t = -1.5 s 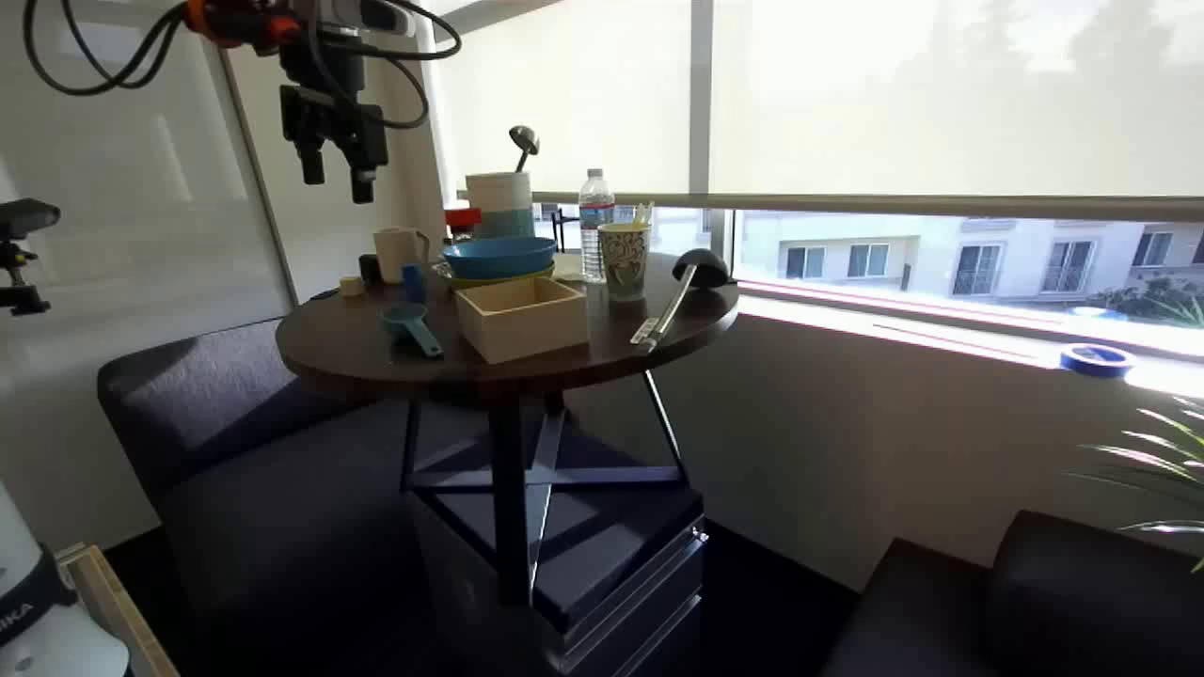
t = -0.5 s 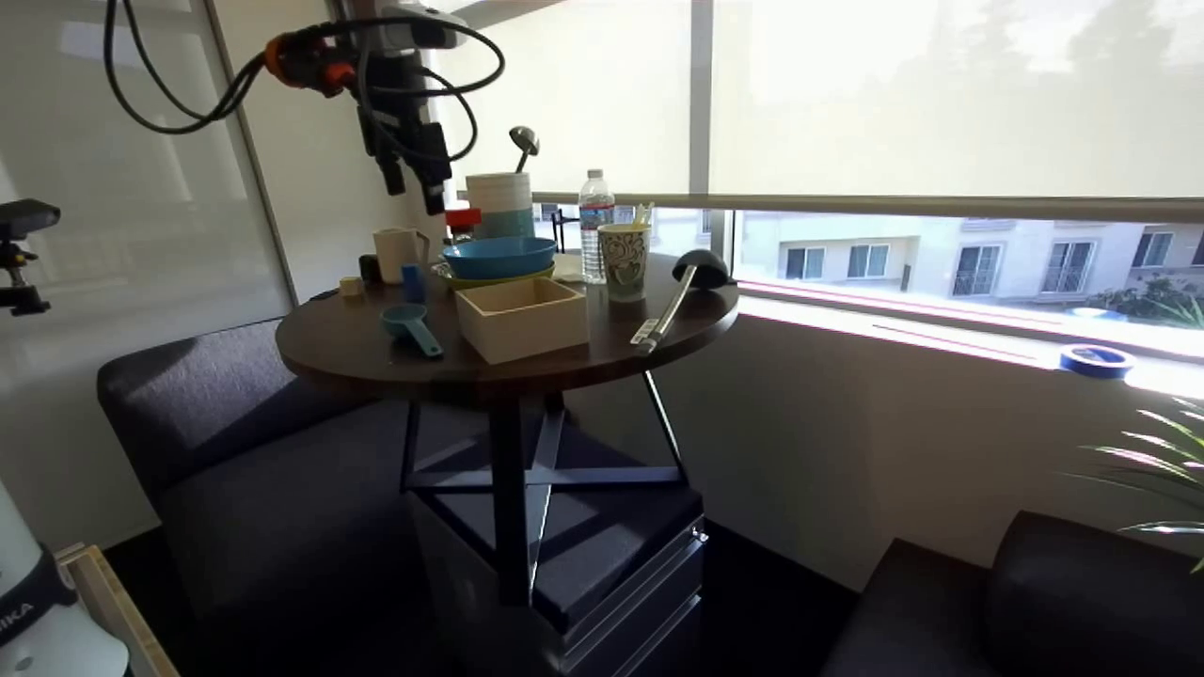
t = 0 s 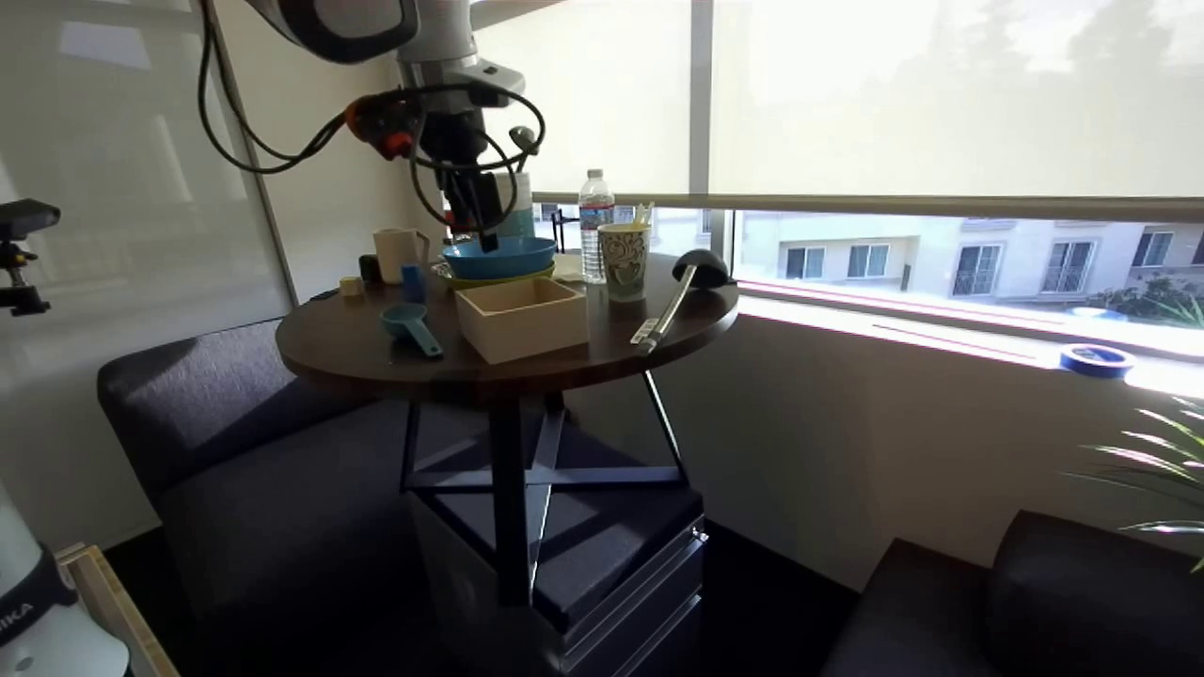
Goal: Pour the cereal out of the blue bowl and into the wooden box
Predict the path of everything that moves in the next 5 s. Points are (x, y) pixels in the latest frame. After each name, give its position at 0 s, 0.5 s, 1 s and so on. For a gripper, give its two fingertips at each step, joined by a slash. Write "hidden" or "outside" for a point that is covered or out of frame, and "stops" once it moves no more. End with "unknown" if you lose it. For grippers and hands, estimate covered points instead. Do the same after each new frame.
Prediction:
blue bowl: (499, 259) (499, 259) (499, 259) (500, 259) (502, 253) (503, 237) (506, 209) (522, 212) (533, 229) (536, 240) (537, 241)
gripper: (488, 249)/(463, 225) (510, 269)/(494, 247) (521, 270)/(516, 262) (518, 267)/(517, 265) (520, 265)/(519, 263) (521, 247)/(520, 244) (525, 208)/(524, 206) (537, 206)/(536, 204) (545, 213)/(544, 212) (548, 221)/(547, 220) (550, 224)/(549, 224)

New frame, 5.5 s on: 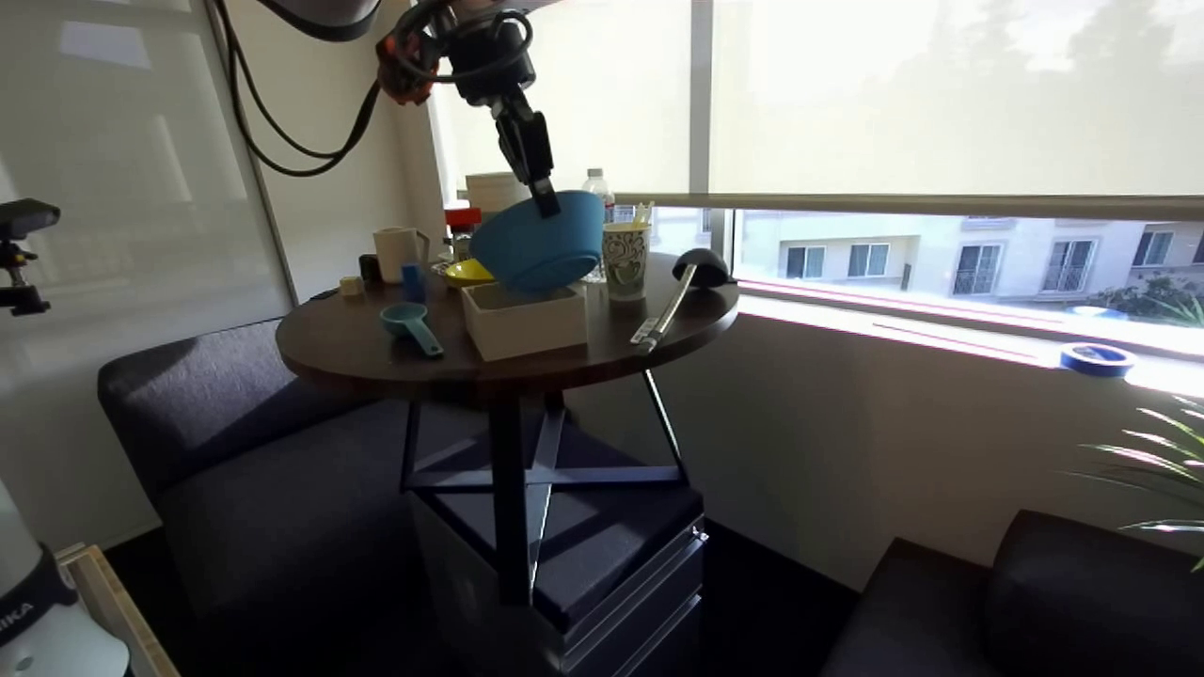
blue bowl: (538, 241) (543, 236) (549, 229) (553, 224) stops
gripper: (552, 215)/(552, 215) (556, 207)/(555, 207) (561, 191)/(560, 192) (565, 179)/(564, 181) (563, 177)/(562, 180) (561, 179)/(560, 181) (562, 176)/(561, 178) (558, 166)/(557, 169) (552, 164)/(551, 167) (557, 161)/(556, 164) (562, 166)/(561, 168)

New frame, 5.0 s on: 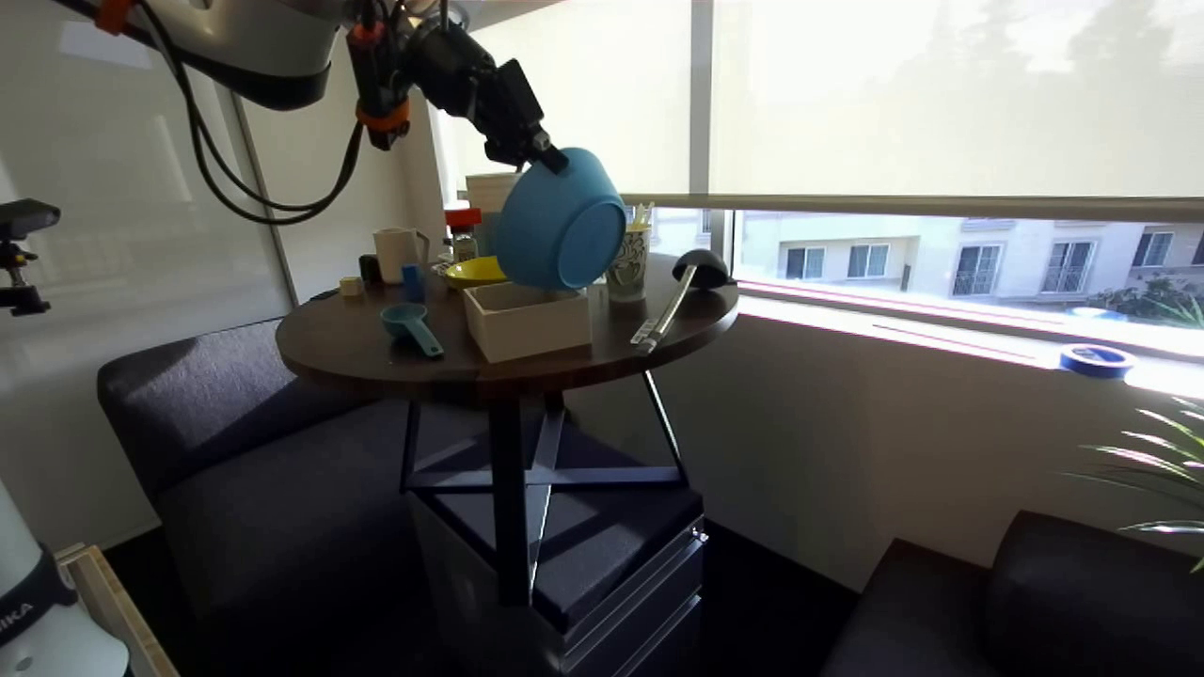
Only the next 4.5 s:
blue bowl: (561, 220) (551, 222) (539, 214) (516, 211) (509, 225) (502, 238) (500, 252) stops
gripper: (562, 166)/(561, 168) (556, 177)/(555, 179) (548, 180)/(547, 181) (522, 185)/(521, 185) (507, 204)/(506, 203) (514, 231)/(513, 229) (516, 250)/(515, 248) (518, 256)/(513, 247) (525, 234)/(510, 211) (526, 219)/(505, 192)

